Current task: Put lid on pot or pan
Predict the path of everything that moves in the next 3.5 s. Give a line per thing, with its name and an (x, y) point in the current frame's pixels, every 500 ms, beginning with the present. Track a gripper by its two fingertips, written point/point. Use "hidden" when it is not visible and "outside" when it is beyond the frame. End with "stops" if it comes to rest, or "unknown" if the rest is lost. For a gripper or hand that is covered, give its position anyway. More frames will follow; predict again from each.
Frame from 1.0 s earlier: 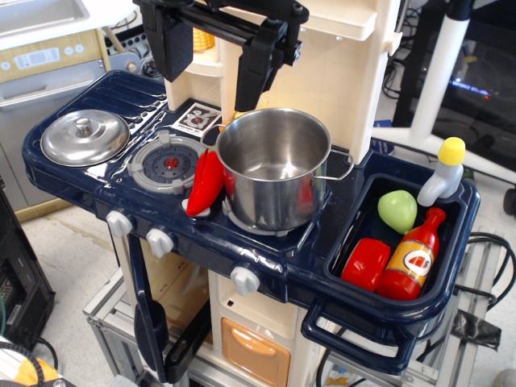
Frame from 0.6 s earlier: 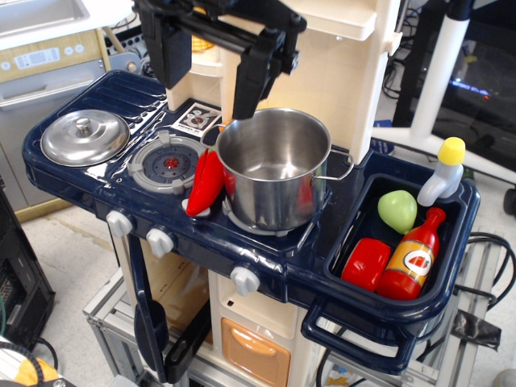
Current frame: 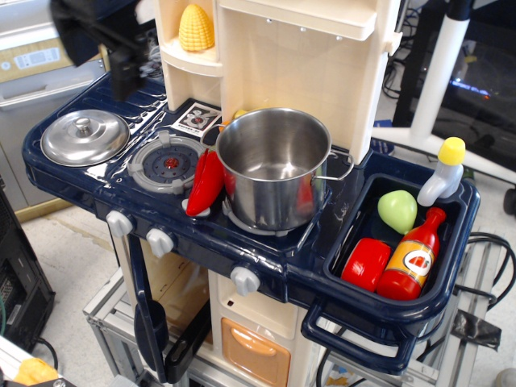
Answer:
silver metal lid: (85, 138) (85, 138) (85, 138) (84, 138) (81, 141) (133, 83) (211, 90) (249, 111)
black robot gripper: (79, 65)/(120, 99) (66, 89)/(95, 119) (73, 112)/(92, 132) (77, 121)/(87, 133) (76, 127)/(83, 135) (128, 65)/(140, 71) (200, 73)/(217, 77) (237, 94)/(255, 98)

